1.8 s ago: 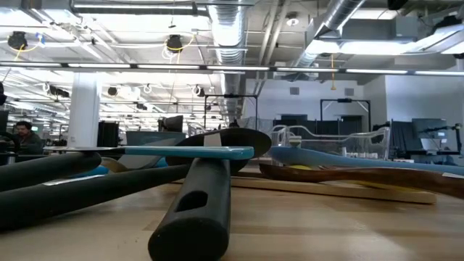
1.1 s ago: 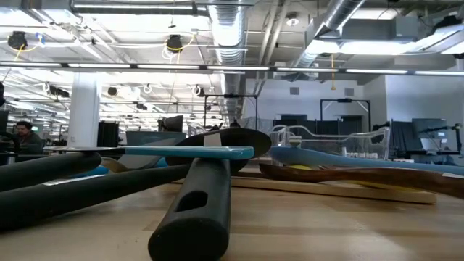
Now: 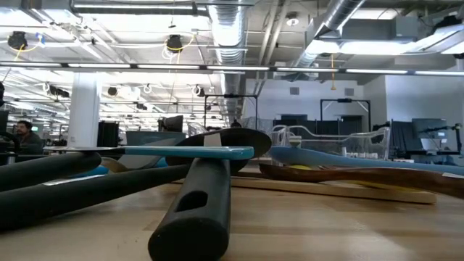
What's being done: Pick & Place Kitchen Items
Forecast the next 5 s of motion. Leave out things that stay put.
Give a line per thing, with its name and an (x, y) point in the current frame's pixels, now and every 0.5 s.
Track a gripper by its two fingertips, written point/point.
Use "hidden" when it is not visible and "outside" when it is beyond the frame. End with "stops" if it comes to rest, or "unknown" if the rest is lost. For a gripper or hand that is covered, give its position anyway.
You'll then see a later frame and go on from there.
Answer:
robot's right gripper: outside outside outside outside (287, 11)/(287, 11) (278, 58)/(278, 58) (279, 87)/(279, 87) (294, 90)/(294, 90) (323, 112)/(323, 112) (290, 109)/(290, 109) (289, 130)/(286, 130)

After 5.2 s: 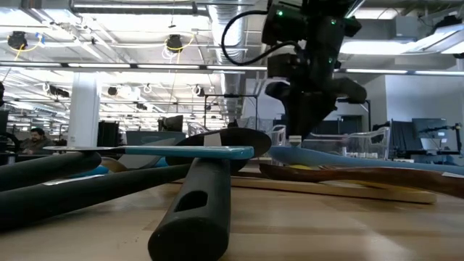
metal knife: (326, 168) hidden hidden hidden (305, 131) (281, 70) (264, 22) (253, 11) stops
robot's right gripper: (296, 143)/(288, 141) (299, 144)/(283, 140) (302, 176)/(288, 170) (296, 176)/(288, 173) (273, 136)/(272, 136) (254, 50)/(254, 50) outside outside outside outside outside

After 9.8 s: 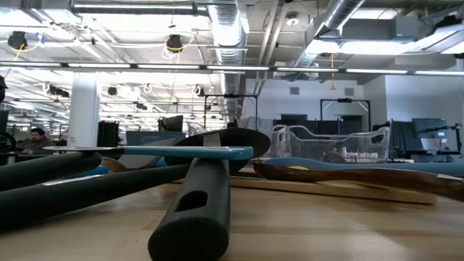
metal knife: (242, 12) (195, 41) (174, 84) (166, 113) (159, 132) (154, 136) (149, 138) hidden hidden hidden hidden
grey plastic bin: (156, 146) (156, 146) (156, 146) (155, 146) (154, 146) (154, 146) (144, 146) stops
robot's left gripper: outside (206, 6)/(206, 6) (193, 60)/(193, 60) (189, 96)/(189, 96) (178, 114)/(178, 114) (172, 118)/(173, 118) (170, 120)/(172, 120) (170, 121)/(174, 120) (196, 91)/(197, 91) (183, 8)/(183, 8) outside
robot's right gripper: outside outside outside outside/(281, 3) outside/(281, 3) outside/(281, 3) outside/(281, 3) outside/(281, 3) outside/(281, 3) outside outside

